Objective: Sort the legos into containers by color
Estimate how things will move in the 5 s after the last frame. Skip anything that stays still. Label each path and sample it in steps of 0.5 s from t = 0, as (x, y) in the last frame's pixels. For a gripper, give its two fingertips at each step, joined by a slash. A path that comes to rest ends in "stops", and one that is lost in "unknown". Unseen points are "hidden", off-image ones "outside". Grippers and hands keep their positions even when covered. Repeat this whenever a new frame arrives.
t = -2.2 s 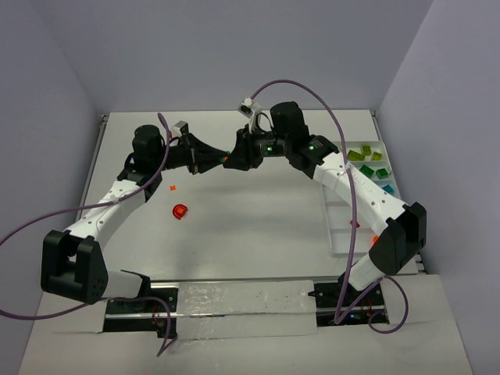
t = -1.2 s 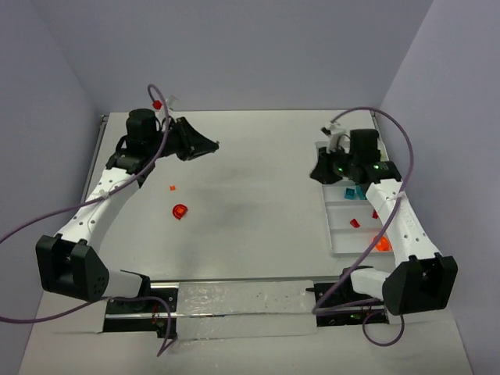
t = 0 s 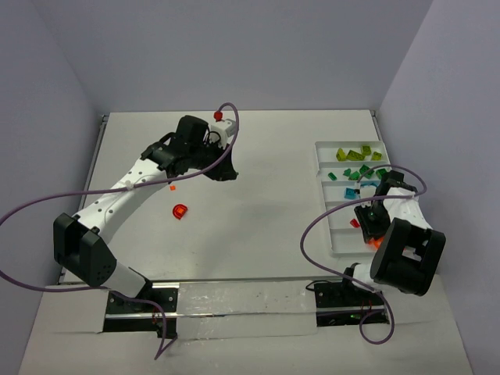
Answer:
small green lego: (236, 174) hidden hidden hidden hidden hidden hidden hidden (344, 170) (341, 173) (341, 173)
robot's left gripper: (233, 175)/(236, 176) (237, 186)/(239, 188) (240, 191)/(242, 195) (242, 188)/(243, 192) (244, 190)/(246, 194) (238, 178)/(248, 200) (190, 148)/(213, 161) (178, 163)/(202, 167) (161, 168)/(185, 168) (150, 177)/(174, 175) (152, 181)/(167, 181)
robot's right gripper: (366, 241)/(374, 239) (355, 205)/(366, 202) (272, 189)/(276, 188) (249, 190)/(252, 189) (243, 190)/(246, 189) (245, 191)/(245, 191) (337, 177)/(337, 177) (353, 175)/(353, 175) (341, 167)/(342, 167) (336, 168)/(344, 168) (320, 154)/(332, 152)

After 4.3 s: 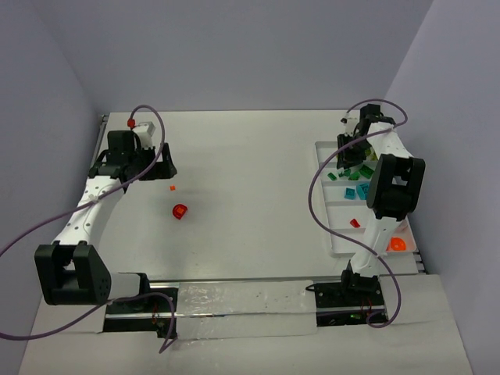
small orange square lego: (173, 187) (173, 187) (173, 187) hidden hidden hidden hidden hidden (192, 138) (206, 143) (219, 148)
robot's left gripper: (152, 172)/(176, 171) (151, 179)/(168, 180) (155, 184)/(171, 182) (165, 185)/(174, 184) (161, 179)/(175, 178) (160, 174)/(172, 175) (165, 171)/(172, 174) (169, 175)/(172, 176) (186, 147)/(189, 146) (208, 143)/(209, 140) (219, 149)/(220, 145)
robot's right gripper: (338, 168)/(343, 168) (331, 159)/(339, 159) (313, 157)/(330, 155) (313, 161)/(331, 160) (312, 162)/(329, 161) (310, 162)/(328, 161) (310, 162)/(327, 161) (304, 163)/(321, 162) (279, 155)/(295, 152) (233, 140)/(246, 134) (221, 145)/(232, 142)

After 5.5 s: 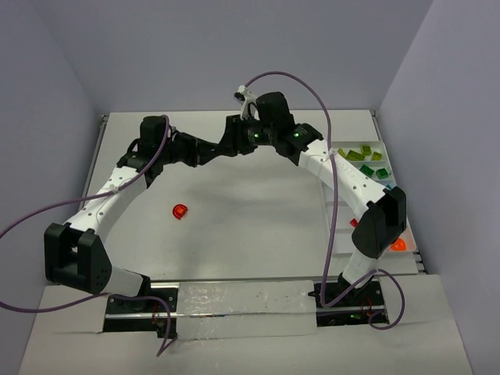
robot's left gripper: (222, 151)/(223, 146) (223, 151)/(223, 146) (224, 153)/(224, 148) (224, 154)/(225, 150) (224, 166)/(225, 139) (177, 146)/(192, 130) (168, 148)/(189, 142) (164, 151)/(186, 146) (163, 153)/(186, 151) (172, 179)/(188, 189) (174, 201)/(183, 206)
robot's right gripper: (214, 151)/(224, 149) (218, 155)/(223, 154) (220, 156)/(224, 154) (220, 154)/(226, 152) (223, 153)/(224, 153) (300, 161)/(301, 161) (347, 219)/(347, 219) (352, 239)/(352, 238) (345, 245)/(362, 234) (340, 197)/(361, 184) (316, 199)/(334, 186)

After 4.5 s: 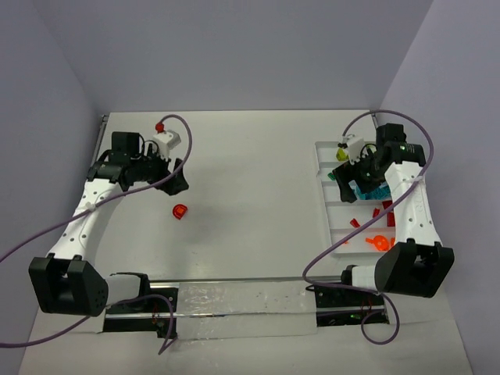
red rounded lego: (180, 211) (180, 211) (180, 211) (180, 211) (180, 211) (196, 197) (220, 172) (221, 163) (222, 154) (224, 149) (225, 149)
robot's left gripper: (172, 175)/(188, 186) (174, 200)/(182, 205) (176, 209)/(185, 212) (177, 209)/(185, 213) (180, 210)/(184, 212) (190, 202)/(193, 203) (219, 169)/(220, 169) (216, 153)/(218, 151) (218, 152)/(220, 150) stops
robot's right gripper: (342, 199)/(362, 186) (316, 199)/(335, 186) (315, 197)/(334, 185) (314, 198)/(333, 186) (314, 199)/(333, 187) (308, 195)/(327, 184) (271, 160)/(285, 148) (240, 157)/(255, 151) (219, 160)/(234, 154) (217, 160)/(229, 155) (223, 158)/(225, 157)

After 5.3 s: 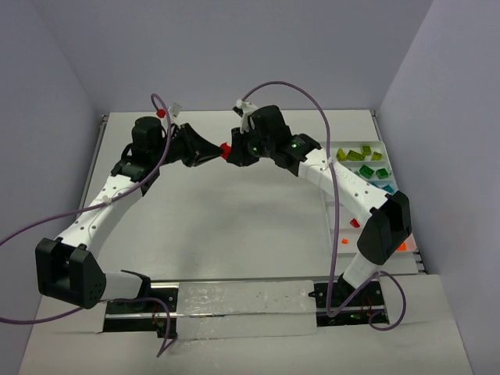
red rounded lego: (226, 151) (263, 144) (342, 189) (346, 211) (354, 215) (356, 211) (355, 211) (355, 211) (355, 211) (355, 211) hidden
robot's left gripper: (221, 152)/(222, 150) (219, 157)/(221, 156) (226, 166)/(229, 167) (225, 167)/(228, 168) (227, 171)/(230, 172) (230, 169)/(230, 167) (230, 168)/(229, 166) (236, 177)/(236, 174) (235, 174)/(235, 172) (221, 164)/(216, 150) (201, 160)/(221, 164)
robot's right gripper: (228, 158)/(230, 158) (270, 153)/(273, 152) (344, 197)/(346, 197) (351, 223)/(353, 223) (344, 207)/(364, 201) (285, 175)/(299, 156) (246, 180)/(250, 155) (231, 188)/(232, 166) (232, 177)/(232, 173) (247, 174)/(248, 170) (330, 224)/(332, 221)

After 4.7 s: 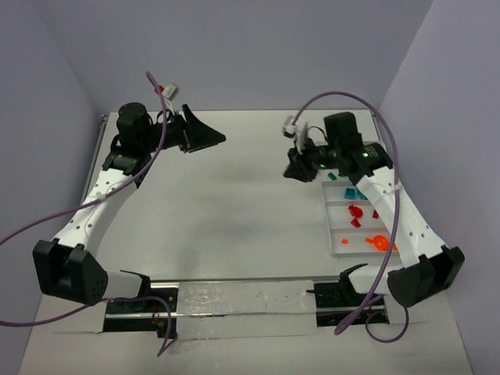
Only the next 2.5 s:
robot's left gripper: (217, 141)/(225, 136) (195, 168)/(216, 173) (190, 165)/(212, 172) (187, 166)/(209, 172) (161, 165)/(185, 167) (154, 191)/(177, 196)
robot's right gripper: (283, 174)/(285, 171) (341, 235)/(343, 233) (345, 242)/(347, 239) (342, 244)/(353, 231) (269, 188)/(285, 169) (250, 193)/(271, 180)

